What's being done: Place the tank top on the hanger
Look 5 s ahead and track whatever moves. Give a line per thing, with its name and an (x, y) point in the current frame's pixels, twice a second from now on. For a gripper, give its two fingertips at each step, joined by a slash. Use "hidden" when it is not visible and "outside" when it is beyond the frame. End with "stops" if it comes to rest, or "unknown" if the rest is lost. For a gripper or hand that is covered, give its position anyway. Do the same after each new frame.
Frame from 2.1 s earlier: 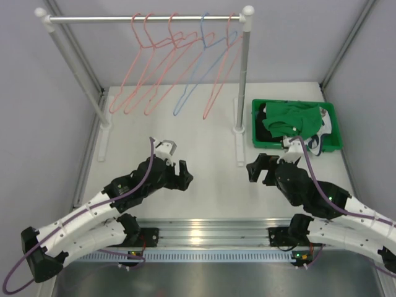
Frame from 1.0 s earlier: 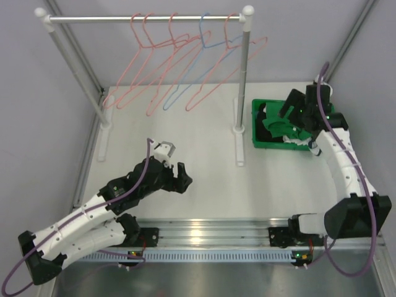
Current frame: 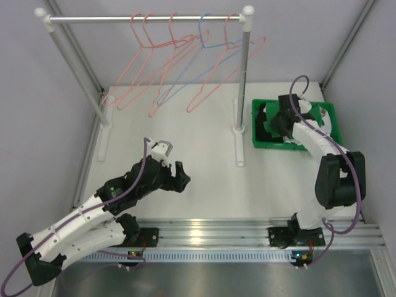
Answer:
green tank top: (292, 119) (292, 119) (291, 118) (278, 127) (265, 145) (262, 156) (262, 157) (262, 157) (258, 155) (234, 146) (219, 158)
robot's left gripper: (171, 173)/(189, 178) (171, 173)/(188, 177) (173, 171)/(191, 176) (180, 167)/(197, 173) (222, 179)/(237, 188) (246, 171)/(264, 178) (247, 167)/(266, 170) (249, 163)/(264, 164) (251, 161)/(251, 161) (198, 130)/(198, 130) (195, 145)/(195, 145)
robot's right gripper: (272, 126)/(276, 130) (279, 122)/(280, 122) (290, 105)/(291, 105) (292, 85)/(293, 85) (272, 103)/(272, 103) (266, 114)/(266, 114) (266, 114)/(266, 114) (265, 114)/(265, 114) (266, 114)/(266, 114) (268, 104)/(268, 104) (260, 140)/(260, 140)

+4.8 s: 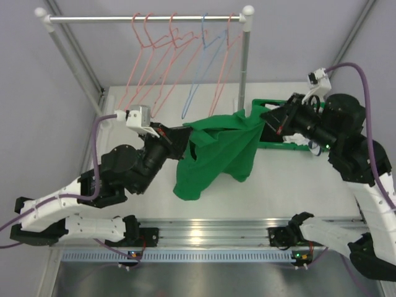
green tank top: (218, 150) (220, 173) (219, 182) stops
robot's left gripper: (190, 126)/(190, 126) (195, 191)/(195, 191) (194, 184)/(194, 184) (188, 183)/(194, 182) (183, 181)/(192, 182) (171, 114)/(183, 118) (146, 71)/(169, 69) (107, 58)/(129, 54) (125, 65)/(143, 64) (132, 73)/(146, 72) (138, 75)/(144, 75)
robot's right gripper: (262, 114)/(262, 114) (254, 184)/(255, 184) (248, 176)/(255, 181) (245, 164)/(255, 167) (244, 163)/(255, 165) (244, 164)/(256, 166) (245, 166)/(256, 167) (245, 168)/(257, 168) (246, 169)/(257, 169) (248, 169)/(256, 169) (249, 171)/(256, 171)

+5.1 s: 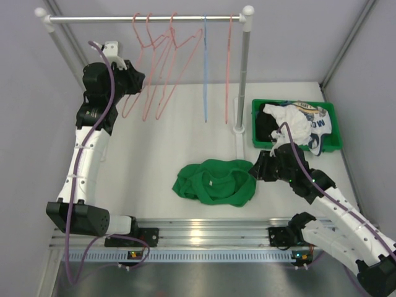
pink wire hanger: (144, 64) (139, 63) (134, 59) (129, 68) (131, 113) (150, 156) (163, 167) (174, 176) (184, 177) (193, 182) (202, 183)
robot's left gripper: (139, 75)/(143, 75) (141, 74)/(141, 74) (137, 68)/(137, 68) (132, 75)/(132, 75) (131, 123)/(131, 123) (149, 166)/(149, 166) (159, 180)/(159, 180) (167, 186)/(168, 186) (176, 185)/(176, 185) (183, 191)/(183, 191) (192, 189)/(192, 189)
robot's right gripper: (249, 171)/(256, 171) (250, 171)/(255, 171) (250, 172)/(255, 171) (249, 172)/(255, 172) (251, 169)/(257, 169) (249, 170)/(255, 169) (247, 169)/(253, 169) (244, 172)/(250, 171) (244, 175)/(250, 175) (246, 174)/(247, 174) (245, 173)/(246, 173)

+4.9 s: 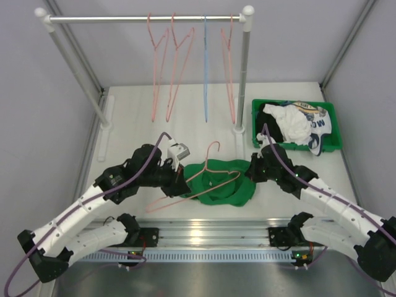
green tank top: (217, 182) (217, 182) (218, 181) (219, 182) (222, 183) (223, 183) (223, 183) (223, 183) (223, 183) stops
pink wire hanger: (200, 183) (214, 183) (225, 183) (231, 183) (237, 187) (239, 188) (239, 187) (239, 187) (240, 186) (242, 186) (248, 184)
robot's left gripper: (191, 190)/(191, 190) (206, 191)/(206, 191) (221, 190)/(221, 190) (227, 191)/(227, 191) (230, 196)/(230, 197) (232, 196)/(232, 197) (229, 186)/(234, 190) (205, 179)/(212, 181) (193, 189)/(202, 191) (199, 190)/(201, 190) (198, 190)/(198, 190)
robot's right gripper: (246, 174)/(246, 174) (246, 176)/(246, 175) (250, 177)/(250, 177) (247, 173)/(254, 171) (234, 170)/(242, 167) (238, 172)/(241, 171) (242, 170)/(243, 169) (241, 171)/(242, 170) (242, 171)/(243, 170) (244, 171)/(246, 170) (253, 170)/(254, 169)

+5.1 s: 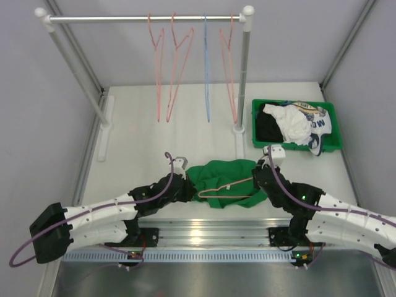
pink wire hanger: (251, 184) (249, 186) (250, 186) (252, 186) (257, 185) (260, 184) (257, 183) (249, 180) (242, 180) (239, 181) (238, 180)
robot's left gripper: (196, 190)/(196, 190) (198, 189)/(206, 191) (204, 185)/(214, 188) (209, 187)/(209, 187) (201, 187)/(201, 187) (200, 187)/(200, 187) (214, 178)/(214, 178) (214, 171)/(214, 171) (211, 172)/(213, 173) (202, 168)/(213, 173) (201, 178)/(209, 188)
robot's right gripper: (254, 169)/(256, 169) (251, 169)/(252, 169) (252, 170)/(254, 170) (257, 170)/(258, 170) (264, 169)/(265, 169) (267, 169)/(268, 169) (263, 166)/(265, 166) (255, 162)/(257, 162) (246, 163)/(248, 162) (243, 162)/(245, 161) (241, 162)/(243, 161)

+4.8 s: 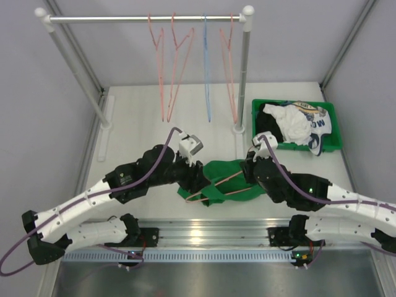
green tank top: (223, 182) (223, 182) (224, 182) (224, 181) (223, 180) (213, 174) (187, 158) (158, 134) (144, 121) (139, 116) (131, 108)
pink wire hanger: (238, 181) (237, 179) (237, 177) (229, 173) (208, 168) (188, 161) (155, 143) (132, 108) (118, 84) (112, 71) (96, 60)
robot's left gripper: (202, 173)/(210, 182) (204, 186)/(211, 195) (212, 193)/(212, 193) (204, 191)/(205, 192) (192, 193)/(193, 193) (175, 188)/(176, 188) (152, 165)/(153, 165) (133, 132)/(134, 131) (116, 114)/(117, 113) (108, 99)/(110, 99) (95, 86)/(96, 86)
robot's right gripper: (242, 161)/(243, 161) (241, 158)/(243, 158) (240, 157)/(242, 157) (232, 158)/(245, 154) (234, 156)/(252, 151) (241, 155)/(260, 150) (243, 157)/(261, 152) (244, 154)/(262, 149) (244, 153)/(262, 148) (243, 152)/(261, 146) (238, 150)/(258, 143)

